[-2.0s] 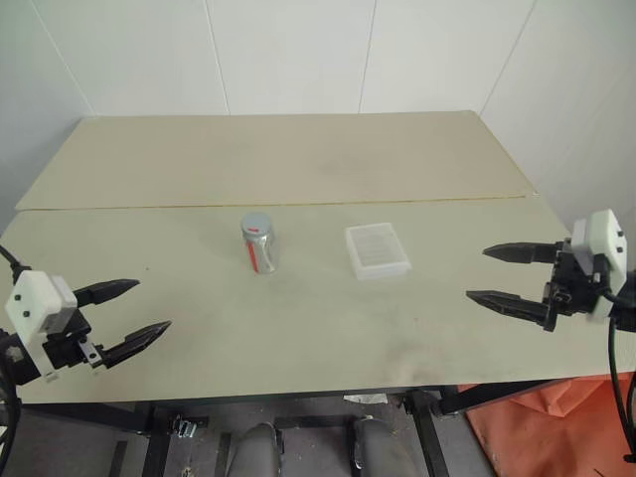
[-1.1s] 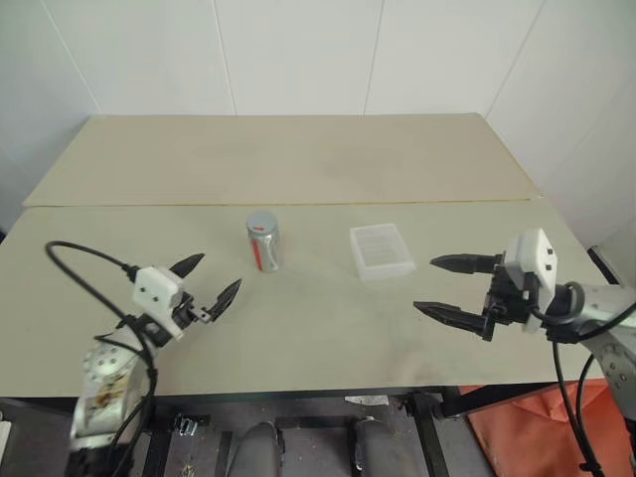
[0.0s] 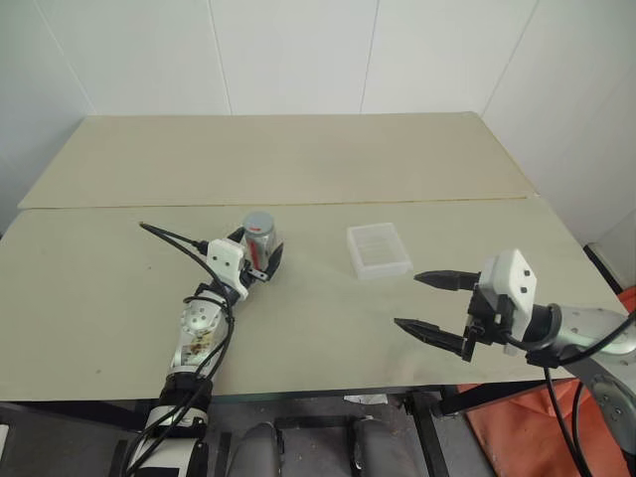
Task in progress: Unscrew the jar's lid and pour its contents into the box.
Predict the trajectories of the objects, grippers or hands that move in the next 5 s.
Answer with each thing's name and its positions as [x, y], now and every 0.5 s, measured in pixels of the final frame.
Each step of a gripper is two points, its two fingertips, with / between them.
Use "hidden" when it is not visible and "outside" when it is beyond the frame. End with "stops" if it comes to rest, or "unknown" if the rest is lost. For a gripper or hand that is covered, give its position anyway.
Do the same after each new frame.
silver jar with red stripe: [260, 246] [260, 244] [295, 246] [318, 257] [320, 261] [320, 263] [348, 284] [356, 285] [355, 276] [347, 261] [346, 255]
grey lid with red mark: [258, 224] [257, 222] [293, 223] [318, 233] [321, 237] [321, 240] [350, 259] [359, 260] [359, 252] [353, 238] [350, 232]
left gripper: [247, 226]/[283, 242] [250, 235]/[274, 240] [287, 236]/[310, 248] [312, 243]/[333, 264] [315, 247]/[337, 268] [316, 249]/[337, 269] [343, 265]/[365, 291] [351, 265]/[374, 292] [349, 258]/[373, 283] [341, 245]/[362, 266] [337, 238]/[358, 260]
right gripper: [413, 277]/[394, 319] [414, 274]/[393, 316] [362, 228]/[329, 259] [332, 217]/[297, 244] [329, 214]/[296, 241] [321, 222]/[296, 243] [332, 242]/[332, 281] [336, 243]/[355, 285] [352, 226]/[353, 273] [364, 210]/[331, 249] [362, 204]/[318, 232]

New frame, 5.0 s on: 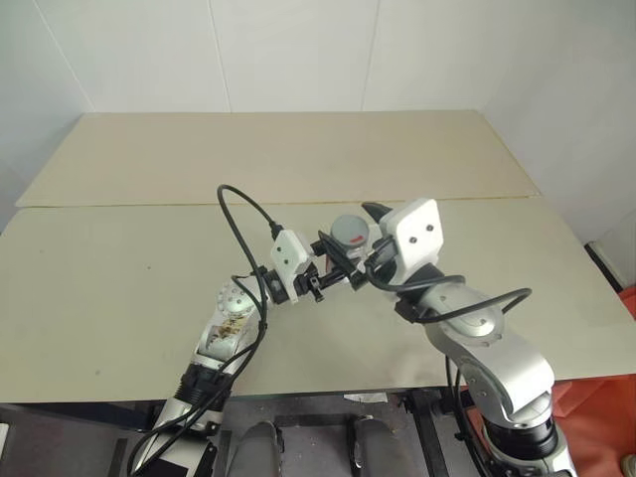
silver jar with red stripe: [346, 255] [345, 254] [345, 254] [344, 253] [344, 257] [346, 271] [355, 279] [356, 280] [367, 284] stops
grey lid with red mark: [350, 232] [349, 231] [348, 230] [348, 228] [349, 233] [350, 247] [359, 255] [360, 257] [371, 261] stops
left gripper: [337, 238]/[358, 260] [336, 238]/[357, 260] [336, 238]/[356, 260] [335, 236]/[356, 258] [336, 240]/[357, 263] [340, 255]/[361, 279] [350, 260]/[373, 285] [351, 262]/[374, 288] [360, 265]/[383, 293] stops
right gripper: [362, 204]/[318, 232] [358, 212]/[318, 236] [352, 215]/[320, 235] [351, 212]/[320, 231] [349, 216]/[323, 240] [341, 231]/[329, 265] [339, 241]/[346, 279] [338, 245]/[352, 284] [355, 235]/[375, 283] [385, 224]/[398, 280] [364, 226]/[355, 282]

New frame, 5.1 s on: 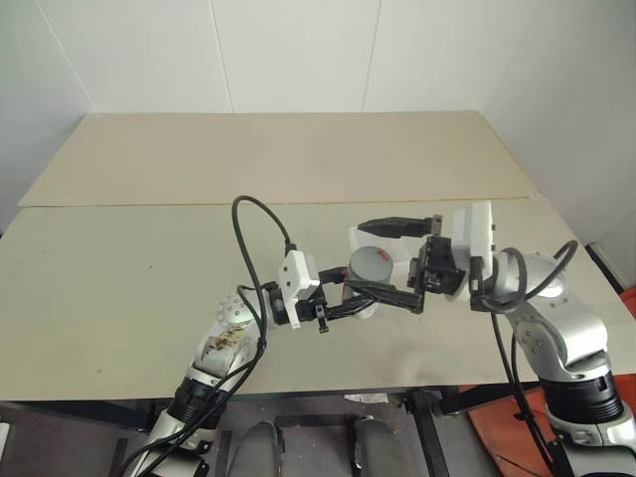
silver jar with red stripe: [366, 286] [365, 285] [356, 281] [356, 281] [358, 282] [356, 280] [352, 279] [355, 282] stops
grey lid with red mark: [371, 265] [370, 263] [361, 259] [360, 260] [362, 261] [360, 259] [357, 257] [360, 262] stops
left gripper: [360, 268]/[381, 296] [358, 267]/[380, 294] [349, 263]/[371, 289] [349, 263]/[371, 289] [351, 264]/[373, 290] [349, 263]/[371, 288] [346, 262]/[368, 286] [349, 265]/[371, 291] stops
right gripper: [357, 227]/[343, 282] [358, 225]/[341, 275] [388, 230]/[372, 278] [394, 236]/[381, 292] [343, 223]/[326, 276] [358, 222]/[342, 273] [384, 227]/[369, 276] [397, 233]/[382, 280] [374, 234]/[362, 286] [356, 239]/[347, 285] [356, 244]/[349, 282]

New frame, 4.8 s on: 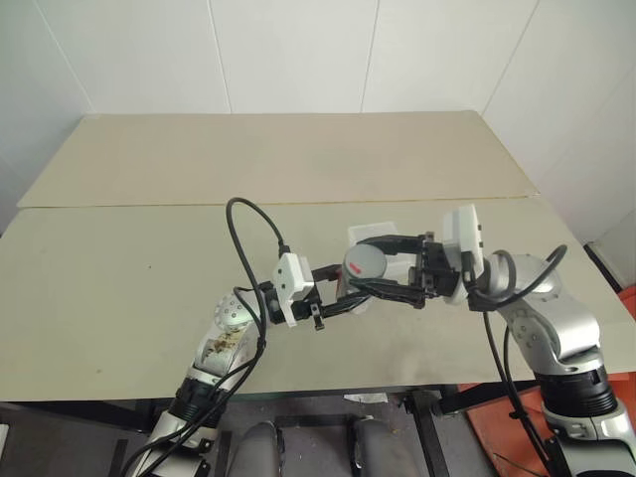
silver jar with red stripe: [359, 283] [359, 284] [361, 287] [349, 278] [341, 264] [341, 223] [365, 193] [376, 187] [376, 182] [357, 173] [395, 187]
grey lid with red mark: [365, 263] [365, 265] [371, 250] [453, 261] [470, 319] [475, 336] [484, 343] stops
left gripper: [353, 265]/[375, 291] [354, 267]/[375, 293] [355, 271]/[375, 299] [342, 263]/[363, 289] [334, 250]/[354, 274] [333, 212]/[352, 235] [369, 197]/[376, 187] [383, 191]/[388, 178] [383, 188]/[381, 167] [359, 166]/[368, 175] [403, 188]/[412, 187]
right gripper: [356, 243]/[349, 281] [356, 246]/[349, 283] [362, 232]/[354, 268] [456, 248]/[432, 268] [473, 308]/[448, 323] [475, 281]/[442, 304] [469, 273]/[432, 299] [475, 276]/[435, 299] [477, 279]/[437, 299] [463, 278]/[425, 301] [461, 292]/[422, 314]

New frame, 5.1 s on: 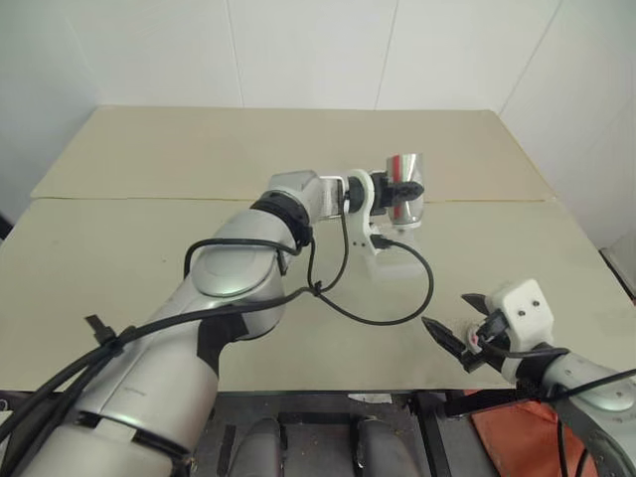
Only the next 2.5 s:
silver jar with red stripe: [405, 191] [384, 178] [339, 167] [325, 230] [317, 233] [317, 233]
left gripper: [415, 195]/[424, 189] [391, 186]/[390, 166] [333, 161]/[354, 171] [318, 223]/[338, 231] [301, 225]/[333, 241] [260, 243]/[291, 269]
right gripper: [461, 296]/[421, 317] [471, 293]/[430, 314] [463, 287]/[425, 310] [454, 286]/[418, 311] [448, 284]/[414, 310] [442, 272]/[410, 299]

